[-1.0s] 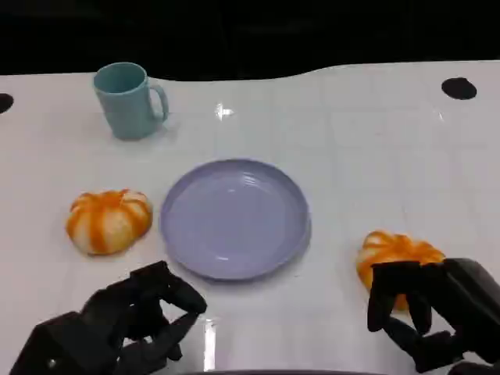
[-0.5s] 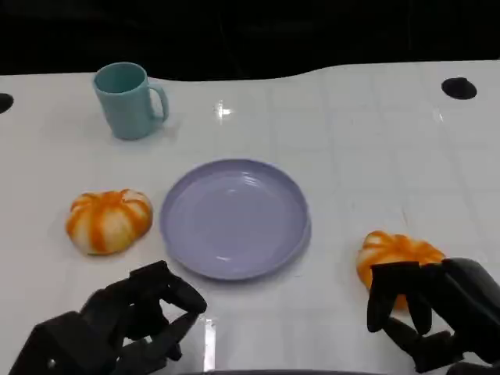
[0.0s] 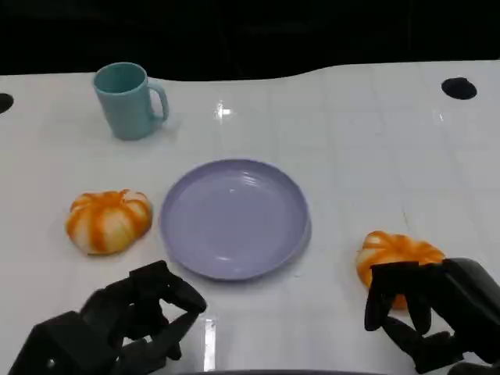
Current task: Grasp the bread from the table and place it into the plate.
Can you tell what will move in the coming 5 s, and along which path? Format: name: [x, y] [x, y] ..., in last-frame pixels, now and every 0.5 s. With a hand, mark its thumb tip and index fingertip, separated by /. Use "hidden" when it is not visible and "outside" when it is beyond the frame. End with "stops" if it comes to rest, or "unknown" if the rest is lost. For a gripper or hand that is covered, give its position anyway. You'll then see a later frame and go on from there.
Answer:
orange striped bread bun: [401, 270] [401, 270] [401, 270] [401, 270] [398, 267] [385, 252] [377, 248] [337, 224] [298, 200] [260, 203] [234, 223]
right robot hand: [384, 321]/[370, 328] [384, 311]/[359, 293] [399, 313]/[363, 242] [402, 320]/[367, 234] [391, 310]/[362, 240] [373, 286]/[352, 231] [367, 284]/[348, 241] [327, 260]/[309, 217] [288, 237]/[270, 193] [256, 237]/[230, 188] [239, 241]/[208, 184]

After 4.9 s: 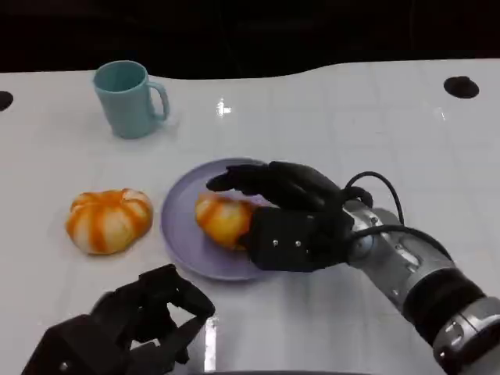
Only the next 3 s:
orange striped bread bun: [235, 218] [229, 241] stops
right robot hand: [238, 241]/[207, 186] [241, 244]/[214, 177] [289, 266]/[258, 191] [337, 279]/[314, 271] [364, 310]/[344, 311] [380, 327]/[363, 333] [380, 324]/[365, 331]

